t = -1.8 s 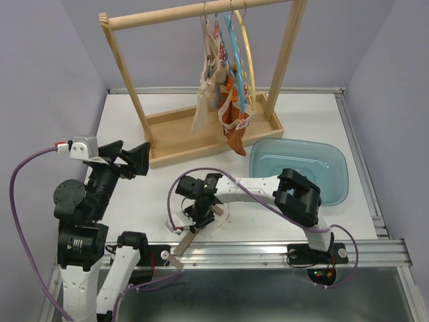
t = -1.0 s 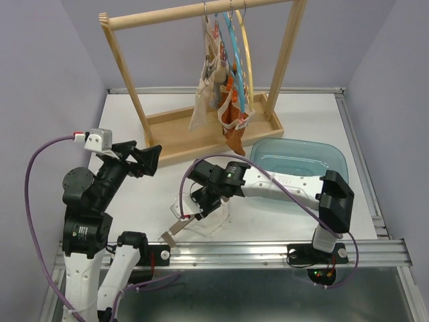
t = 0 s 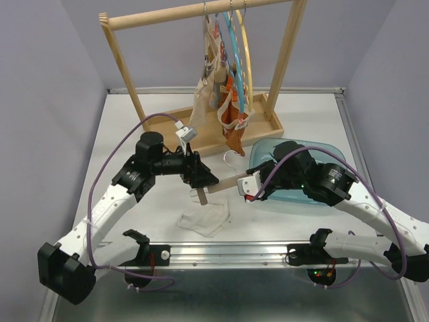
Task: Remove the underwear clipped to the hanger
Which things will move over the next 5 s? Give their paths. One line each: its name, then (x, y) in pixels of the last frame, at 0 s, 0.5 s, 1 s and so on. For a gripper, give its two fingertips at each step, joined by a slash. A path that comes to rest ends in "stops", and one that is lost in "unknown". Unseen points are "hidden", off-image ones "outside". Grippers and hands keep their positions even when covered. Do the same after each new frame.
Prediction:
wooden clip hanger: (229, 182) (231, 183) (230, 183) (223, 180) (209, 172) (195, 165) (164, 141) (154, 103) (154, 69) (147, 47) (145, 41)
robot's left gripper: (210, 170)/(218, 179) (220, 176)/(225, 184) (223, 186)/(226, 191) (225, 189)/(225, 190) (216, 186)/(216, 187) (193, 185)/(195, 186) (156, 157)/(158, 159) (163, 113)/(166, 113) (154, 74)/(157, 75) (151, 59)/(154, 59) (147, 53)/(150, 52)
robot's right gripper: (248, 181)/(246, 172) (248, 182)/(246, 173) (245, 182)/(243, 173) (245, 180)/(243, 171) (251, 186)/(248, 156) (280, 163)/(292, 134) (273, 179)/(286, 156) (269, 180)/(282, 158) stops

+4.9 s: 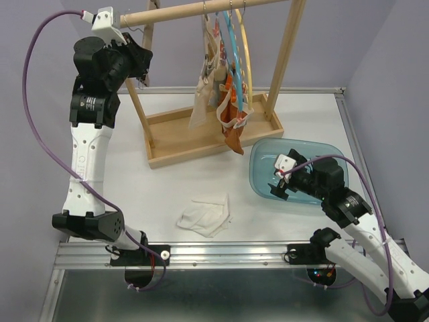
wooden clip hanger: (146, 40) (142, 46) (142, 49) (143, 50) (139, 52) (138, 51) (136, 50) (136, 50) (139, 52) stops
white underwear: (206, 216) (206, 216) (206, 216) (206, 216) (206, 216) (206, 216) (212, 216) (236, 191) (273, 153) (290, 159) (298, 175)
robot's left gripper: (147, 52)/(150, 51) (143, 52)/(152, 50) (129, 50)/(148, 47) (121, 73)/(145, 72) (128, 130)/(151, 132) (132, 144)/(155, 146) (131, 144)/(154, 147) (131, 145)/(154, 147) (131, 145)/(154, 148) (132, 145)/(154, 148) (135, 144)/(158, 148)
robot's right gripper: (267, 182)/(279, 158) (267, 183)/(279, 159) (267, 184)/(278, 159) (262, 202)/(263, 176) (234, 219)/(223, 196) (222, 233)/(210, 214) (217, 222)/(216, 221) (240, 189)/(239, 188) (284, 147)/(285, 146) (298, 155)/(300, 153) (291, 167)/(309, 152)

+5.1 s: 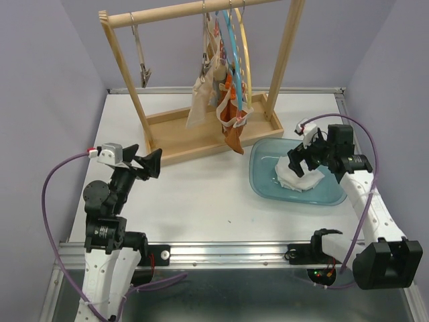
wooden clip hanger: (206, 42) (206, 42) (206, 42) (206, 42) (206, 42) (204, 42) (202, 41) (200, 39) (197, 38) (193, 38) (188, 48)
beige underwear: (205, 77) (205, 77) (205, 77) (205, 77) (205, 77) (205, 77) (203, 73) (204, 70) (203, 69) (202, 69) (195, 79)
robot's left gripper: (138, 144)/(160, 148) (149, 120)/(167, 129) (172, 73)/(188, 79) (188, 31)/(207, 30) (193, 36)/(211, 35) (195, 41)/(211, 40) (195, 41)/(205, 41) (203, 42)/(204, 42) (200, 36)/(201, 37) (194, 36)/(196, 36) (185, 54)/(187, 54)
robot's right gripper: (288, 166)/(305, 151) (276, 169)/(288, 153) stops

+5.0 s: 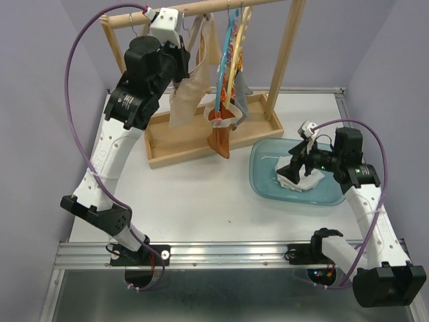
wooden clip hanger: (188, 48) (185, 91) (181, 135) (188, 161) (201, 175) (210, 180) (217, 184) stops
beige underwear: (195, 79) (191, 120) (187, 160) (191, 184) (201, 197) (205, 201) stops
robot's left gripper: (186, 53)/(188, 53) (175, 89)/(177, 90) (170, 141)/(172, 141) (182, 172)/(183, 173) (194, 183)/(196, 184) (204, 184)/(206, 186) (210, 186)/(211, 188) (212, 189)/(213, 191) stops
robot's right gripper: (276, 170)/(288, 152) (276, 172)/(287, 153) (274, 182)/(281, 161) (265, 194)/(263, 169) (259, 179)/(254, 152) (256, 175)/(251, 150) (250, 182)/(244, 158) (251, 186)/(245, 162) (253, 187)/(247, 168) (251, 182)/(248, 173) (251, 182)/(249, 175)

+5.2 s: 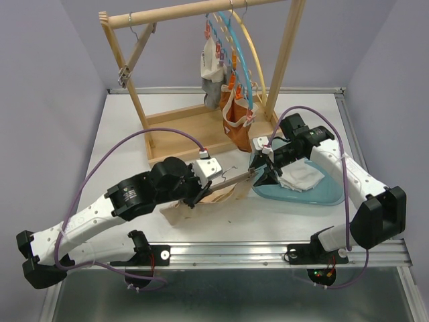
wooden clip hanger: (219, 186) (219, 185) (219, 186) (222, 186) (227, 185) (228, 184) (229, 185) (241, 181) (255, 174) (255, 179) (255, 181)
beige underwear: (207, 202) (205, 203) (204, 210) (205, 216) (207, 216) (207, 216) (207, 217) (211, 214) (217, 209) stops
robot's left gripper: (210, 189)/(211, 191) (210, 188)/(211, 190) (209, 190)/(210, 192) (212, 190)/(213, 192) (218, 190)/(218, 192) (220, 187)/(221, 189) (218, 179)/(225, 190) (200, 167)/(213, 194) (197, 171)/(207, 199) (215, 175)/(219, 201) (219, 179)/(221, 194)
robot's right gripper: (253, 186)/(248, 171) (252, 180)/(248, 167) (250, 176)/(249, 172) (252, 182)/(245, 161) (244, 191)/(236, 172) (239, 186)/(235, 177) (241, 185)/(240, 182) (252, 181)/(252, 178) (262, 181)/(262, 177) (262, 182)/(261, 179) (262, 184)/(261, 181)

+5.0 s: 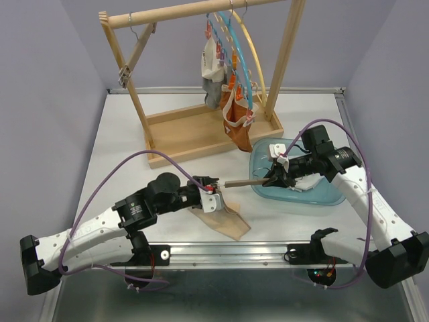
wooden clip hanger: (255, 181) (253, 180) (251, 181) (250, 182) (250, 183) (246, 183) (235, 180) (214, 172) (198, 145) (180, 112) (186, 84)
robot's left gripper: (219, 180)/(221, 192) (220, 184)/(220, 188) (220, 170)/(226, 193) (237, 176)/(239, 196) (238, 179)/(239, 193) (238, 185)/(238, 187) (221, 187)/(222, 189) (200, 179)/(201, 181) (187, 163)/(188, 164) (164, 122)/(166, 123) (176, 85)/(179, 85)
robot's right gripper: (262, 184)/(261, 181) (262, 183)/(261, 180) (261, 184)/(260, 180) (260, 186)/(259, 183) (260, 186)/(259, 183) (260, 188)/(259, 180) (270, 179)/(274, 151) (280, 160)/(296, 139) (277, 162)/(294, 142) (276, 163)/(293, 142) (275, 165)/(291, 144)

